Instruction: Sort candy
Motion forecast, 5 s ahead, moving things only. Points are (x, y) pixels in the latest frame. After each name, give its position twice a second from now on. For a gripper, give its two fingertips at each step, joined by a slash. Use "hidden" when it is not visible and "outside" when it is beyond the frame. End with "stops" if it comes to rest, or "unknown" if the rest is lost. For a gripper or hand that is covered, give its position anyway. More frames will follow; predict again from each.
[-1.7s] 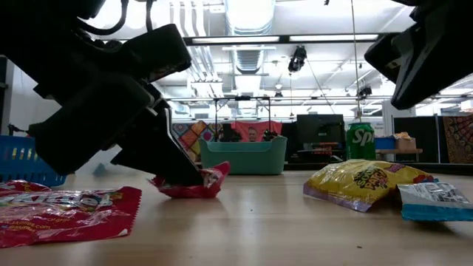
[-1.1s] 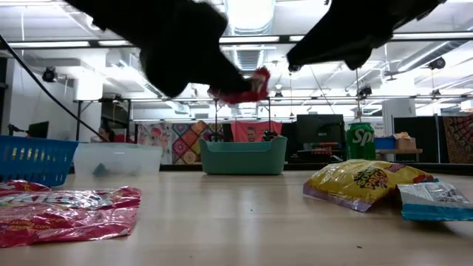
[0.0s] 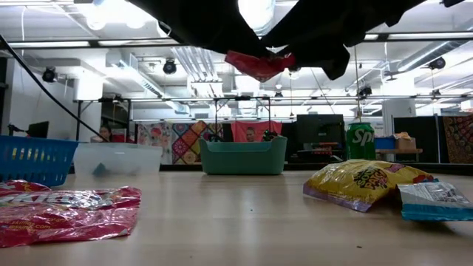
red Starburst packet: (259, 65) (259, 65) (259, 66) (259, 76) (256, 94) (249, 112) hidden hidden hidden hidden hidden
red candy packet: (13, 190) (13, 190) (13, 190) (13, 190) (13, 190) (13, 190) (13, 190) (13, 190) (13, 190) (14, 191) (41, 193)
red Skittles packet: (65, 216) (65, 216) (65, 216) (65, 216) (65, 216) (65, 216) (65, 216) (65, 216) (65, 216) (65, 216) (78, 217)
robot's left gripper: (265, 53)/(265, 53) (261, 61)/(261, 61) (266, 54)/(266, 54) (265, 59)/(267, 59) (251, 76)/(256, 79) (228, 84)/(232, 88) (191, 90)/(192, 95) (168, 96)/(168, 99) (88, 139)/(78, 139) (27, 159)/outside (26, 204)/outside
robot's right gripper: (262, 50)/(267, 67) (266, 57)/(271, 71) (263, 49)/(264, 64) (262, 57)/(262, 58) (258, 75)/(258, 75) (251, 99)/(251, 99) (244, 112)/(245, 112) (239, 109)/(247, 115) (285, 64)/(285, 79) (328, 65)/(323, 84) (330, 60)/(324, 80)

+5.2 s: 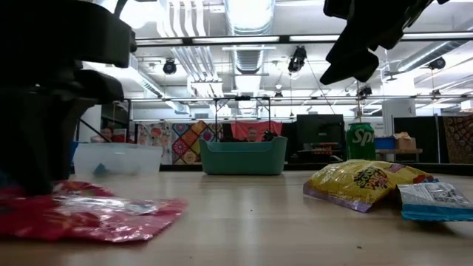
red candy packet: (59, 193) (126, 147) (193, 107) (243, 82) (258, 77) (262, 78) (264, 81) (262, 95) (257, 110) (248, 126) (240, 142)
robot's left gripper: (56, 196)/(47, 200) (118, 151)/(118, 151) (196, 106)/(196, 106) (244, 75)/(244, 75) (252, 74)/(252, 74) (256, 69)/(256, 69) (251, 73)/(251, 73) (222, 68)/(222, 68) (198, 59)/(198, 59) (175, 72)/(175, 72) (168, 78)/(168, 78)
robot's right gripper: (328, 62)/(323, 81) (316, 69)/(313, 87) (298, 47)/(297, 68) (285, 56)/(289, 79) (273, 63)/(279, 86) (262, 65)/(266, 77) (264, 71)/(264, 72) (262, 87)/(262, 87) (258, 101)/(258, 102) (233, 125)/(233, 126) (233, 130)/(236, 131)

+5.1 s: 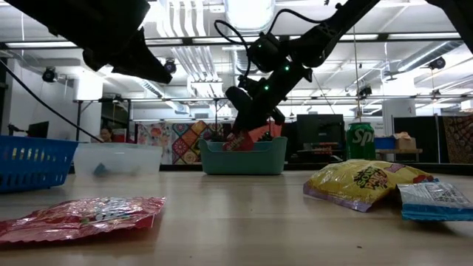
robot's left gripper: (170, 80)/(170, 80) (185, 68)/(185, 68) (181, 68)/(181, 68) (169, 75)/(169, 75) (152, 98)/(152, 98) (44, 144)/(44, 144) outside outside outside outside (103, 13)/(103, 13)
robot's right gripper: (234, 130)/(238, 131) (248, 113)/(253, 114) (279, 90)/(282, 93) (313, 65)/(312, 73) (364, 51)/(357, 65) (414, 82)/(401, 96) (413, 79)/(399, 94) (412, 76)/(398, 92) (410, 72)/(396, 88) (401, 71)/(389, 87) (388, 70)/(378, 85)

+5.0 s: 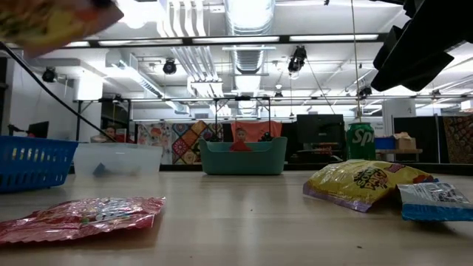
yellow Sour Patch packet: (48, 18) (92, 1) (78, 10) (37, 86) (4, 150) (4, 154) (5, 158) (6, 163) stops
robot's left gripper: (103, 13)/(103, 13) outside outside (76, 80)/(76, 80) (7, 129)/(7, 129) outside (23, 90)/(15, 91) (112, 28)/(107, 24) (120, 58)/(119, 57) (128, 52)/(128, 51) (140, 36)/(140, 33)
robot's right gripper: (388, 70)/(378, 85) (384, 71)/(374, 84) (376, 66)/(367, 80) (369, 67)/(361, 80) (368, 66)/(360, 78) (368, 65)/(360, 78) (378, 55)/(371, 72) (408, 93)/(407, 101) (421, 145)/(419, 148) (402, 182)/(401, 182) (389, 178)/(388, 178)

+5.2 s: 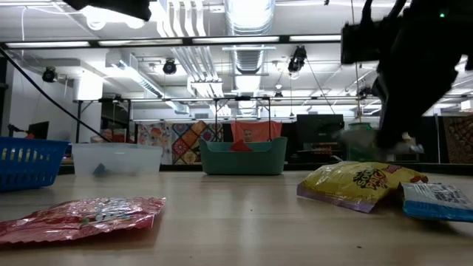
silvery white snack packet: (375, 143) (297, 36) (265, 38) (265, 38) (267, 38) (201, 56) (147, 93) (125, 135) (127, 163) stops
robot's left gripper: (150, 17)/(148, 11) (208, 8)/outside (240, 34)/(253, 14) (260, 29)/(276, 9) (263, 27)/(264, 25) (211, 35)/(212, 35) (140, 90)/(140, 90) (126, 118)/(131, 121) (127, 118)/(136, 123) (166, 91)/(176, 90) (172, 78)/(181, 74)
robot's right gripper: (383, 149)/(382, 149) (300, 48)/(300, 49) (267, 48)/(268, 49) (267, 49)/(268, 49) (267, 47)/(269, 50) (283, 45)/(289, 56) (285, 52)/(291, 64) (287, 55)/(293, 67) (289, 58)/(295, 71) (344, 90)/(344, 114) outside

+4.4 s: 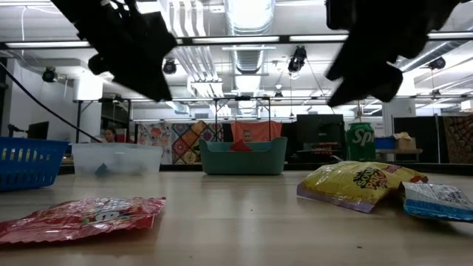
robot's left gripper: (160, 101)/(169, 101) (172, 78)/(181, 74) (172, 78)/(181, 74) (172, 76)/(182, 73) (172, 76)/(182, 72) (173, 75)/(184, 71) (176, 73)/(186, 68) (189, 58)/(199, 50) (210, 69)/(221, 63) (230, 71)/(242, 65) (273, 53)/(280, 51)
robot's right gripper: (327, 79)/(328, 103) (449, 149)/(450, 160) outside outside outside outside outside (416, 129)/(416, 129) (462, 128)/(462, 128) outside (431, 160)/(432, 164)

